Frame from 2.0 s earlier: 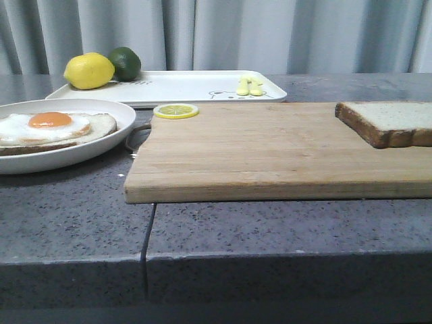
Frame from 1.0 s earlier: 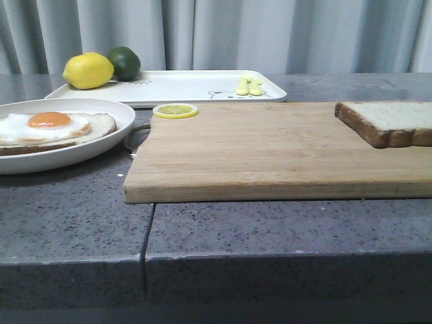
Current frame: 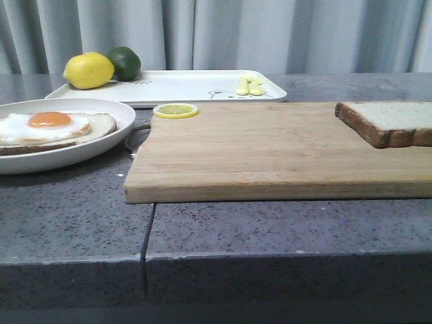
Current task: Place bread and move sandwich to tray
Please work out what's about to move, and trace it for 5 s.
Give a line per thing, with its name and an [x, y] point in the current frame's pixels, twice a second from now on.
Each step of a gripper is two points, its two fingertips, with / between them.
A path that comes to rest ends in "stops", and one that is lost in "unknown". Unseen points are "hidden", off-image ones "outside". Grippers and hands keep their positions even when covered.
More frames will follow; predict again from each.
plain bread slice: [393, 124] [393, 124] [394, 123] [370, 39] [221, 4] [99, 19] [46, 80] [47, 103] [52, 108] stops
robot's right gripper: outside outside outside outside outside outside [68, 51]/[78, 63] [73, 80]/[85, 93] [83, 73]/[116, 106] outside outside

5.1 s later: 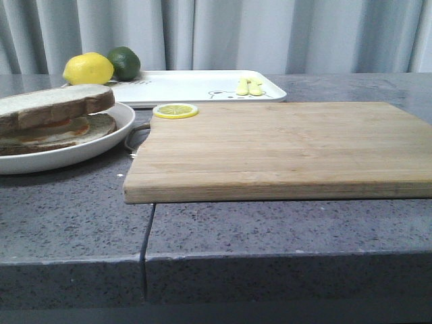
bread slice with fried egg: [51, 133] [51, 133] [51, 133] [51, 133] [51, 133] [51, 133] [51, 133] [51, 133] [51, 134] [48, 137] [46, 140]

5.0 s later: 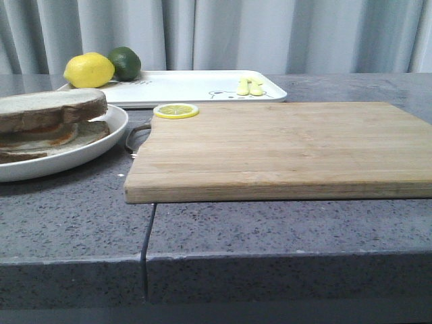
plain bread slice: [47, 110] [75, 61] [106, 17] [158, 29] [179, 42] [174, 52] [173, 63] [175, 67] stops
round white plate: [49, 142] [70, 84] [95, 33] [149, 47] [171, 59] [166, 67] [166, 78] [168, 82] stops
robot's left gripper: outside outside [25, 34]/[26, 33] [94, 53]/[95, 52] [127, 62]/[128, 62] [122, 82]/[123, 82] [125, 89]/[126, 88] [126, 89]/[127, 88] [125, 90]/[133, 81] [120, 91]/[132, 77] [101, 73]/[114, 58]

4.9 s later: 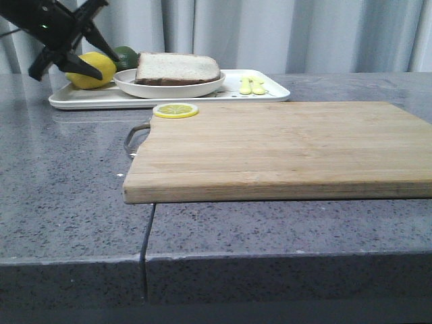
robot's left gripper: [110, 79]/[122, 64] [71, 12]/outside outside outside outside outside outside outside outside outside outside

